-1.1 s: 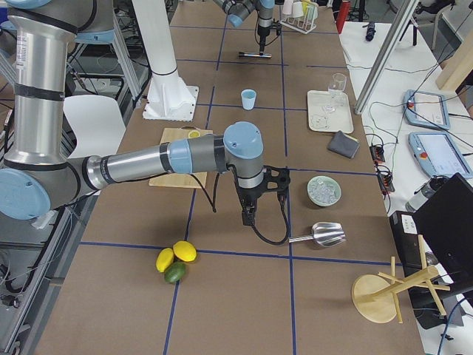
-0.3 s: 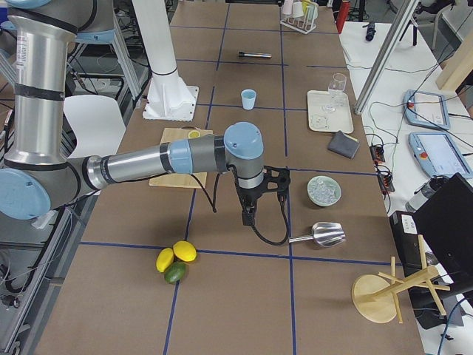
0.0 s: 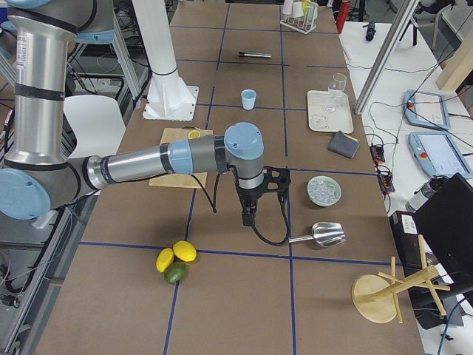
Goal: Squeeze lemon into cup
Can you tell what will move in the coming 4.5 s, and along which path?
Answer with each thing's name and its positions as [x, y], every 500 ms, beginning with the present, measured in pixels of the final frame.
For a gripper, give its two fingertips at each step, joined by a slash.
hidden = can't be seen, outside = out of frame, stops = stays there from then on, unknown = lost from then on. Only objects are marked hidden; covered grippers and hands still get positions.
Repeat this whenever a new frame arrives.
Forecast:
robot's left gripper: outside/[278, 2] outside outside stops
robot's right gripper: [256, 197]/[252, 223] [255, 198]/[250, 223] [253, 200]/[249, 226] [251, 204]/[246, 229] [243, 218]/[237, 243] [240, 226]/[233, 251] [244, 221]/[239, 246] [248, 217]/[244, 242] [253, 210]/[252, 235] [253, 210]/[252, 235]

